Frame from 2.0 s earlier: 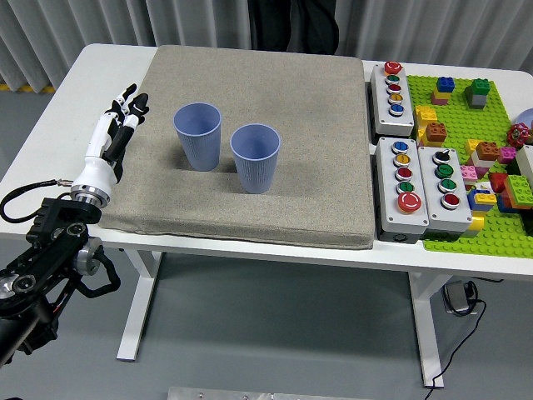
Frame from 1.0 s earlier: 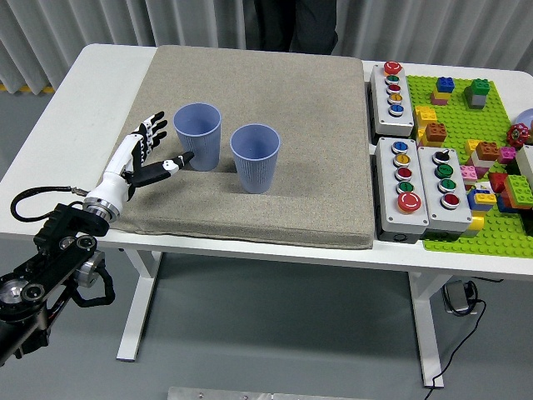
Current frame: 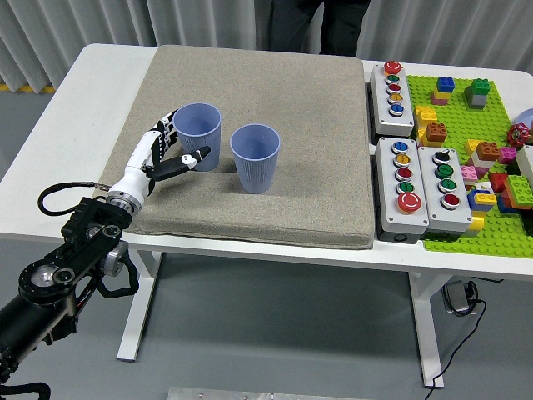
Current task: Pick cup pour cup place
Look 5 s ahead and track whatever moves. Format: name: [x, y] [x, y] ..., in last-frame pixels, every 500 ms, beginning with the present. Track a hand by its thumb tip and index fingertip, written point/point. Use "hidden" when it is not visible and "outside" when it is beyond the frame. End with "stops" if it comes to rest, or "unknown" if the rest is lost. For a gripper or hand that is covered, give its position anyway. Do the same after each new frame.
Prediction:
blue ribbed cup: [199, 136] [199, 136] [199, 136] [199, 136] [199, 136] [200, 136] [204, 140] [201, 132] [195, 116] [213, 112] [213, 112]
white five-fingered robot hand: [209, 149]/[182, 110] [216, 148]/[187, 113] [218, 148]/[190, 116] [220, 148]/[191, 117] [220, 144]/[192, 116] [222, 141]/[195, 116] [226, 140]/[199, 117] [223, 135]/[195, 108] [218, 129]/[189, 91] [235, 140]/[218, 90] [233, 140]/[226, 89]
human hand on the left: outside outside [297, 8]/[302, 18] [217, 18]/[216, 25] outside outside outside outside outside outside outside
human hand on the right: outside outside [292, 10]/[293, 17] [367, 19]/[370, 27] outside outside outside outside outside outside outside

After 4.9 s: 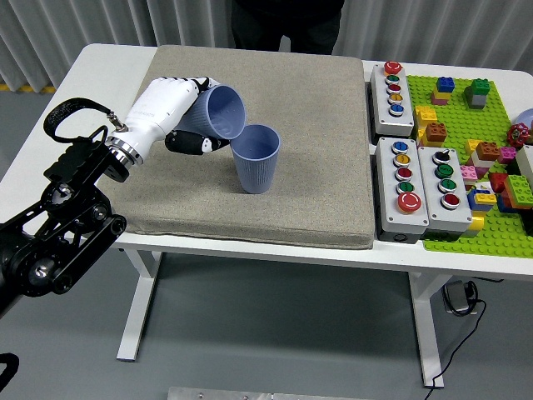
blue ribbed cup: [212, 112] [218, 115] [223, 119] [226, 120] [229, 116] [230, 111] [229, 112] [234, 107] [235, 109] [235, 109] [221, 91]
white five-fingered robot hand: [232, 139]/[224, 89] [235, 141]/[232, 90] [238, 144]/[240, 94] [240, 144]/[246, 96] [241, 141]/[248, 92] [241, 137]/[249, 87] [239, 138]/[248, 88] [242, 132]/[253, 84] [242, 133]/[254, 85] [242, 133]/[254, 85] [233, 119]/[237, 65]

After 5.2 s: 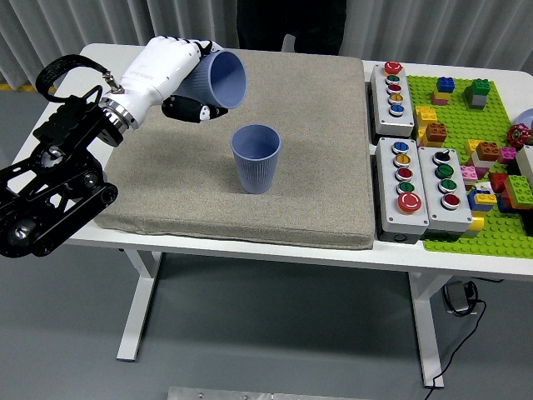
blue ribbed cup: [212, 79] [164, 71] [139, 108] [154, 134] [161, 148] [161, 149] [164, 150] [166, 152] stops
white five-fingered robot hand: [227, 110]/[226, 51] [192, 81]/[152, 40] [167, 107]/[123, 88] [181, 133]/[141, 114] [188, 145]/[149, 128] [189, 148]/[150, 129] [191, 150]/[152, 129] [192, 151]/[153, 126] [193, 151]/[153, 123] [194, 153]/[151, 120] [192, 158]/[145, 118]
human hand on the left: outside outside outside outside outside [310, 5]/[319, 21] [304, 8]/[314, 26] [260, 14]/[265, 31] [230, 14]/[226, 25] [244, 3]/[237, 7] outside
human hand on the right: outside outside outside outside outside [307, 2]/[296, 14] [293, 2]/[283, 15] [317, 7]/[314, 21] [346, 12]/[347, 28] outside outside

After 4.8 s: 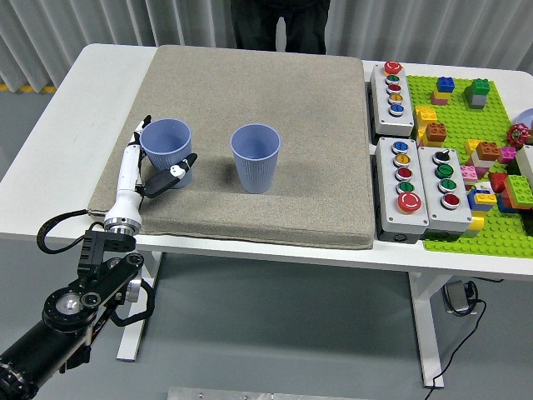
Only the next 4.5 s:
white five-fingered robot hand: [196, 155]/[149, 116] [186, 163]/[140, 121] [167, 140]/[121, 101] [116, 106]/[107, 93] [98, 100]/[113, 103] [105, 102]/[119, 105] [106, 98]/[119, 100] [104, 92]/[116, 93] [106, 94]/[117, 95] [109, 97]/[120, 98]
human hand on the left: outside [256, 12]/[251, 16] [265, 8]/[260, 13] [272, 9]/[266, 14] outside [245, 6]/[237, 4] [244, 8]/[236, 6] [244, 10]/[237, 10] [242, 14]/[237, 18] [239, 17]/[236, 23]
human hand on the right: outside [313, 12]/[322, 11] outside [329, 13]/[338, 11] outside [346, 1]/[351, 7] [347, 1]/[352, 6] [356, 9]/[358, 15] [352, 17]/[351, 23] [343, 20]/[341, 25]

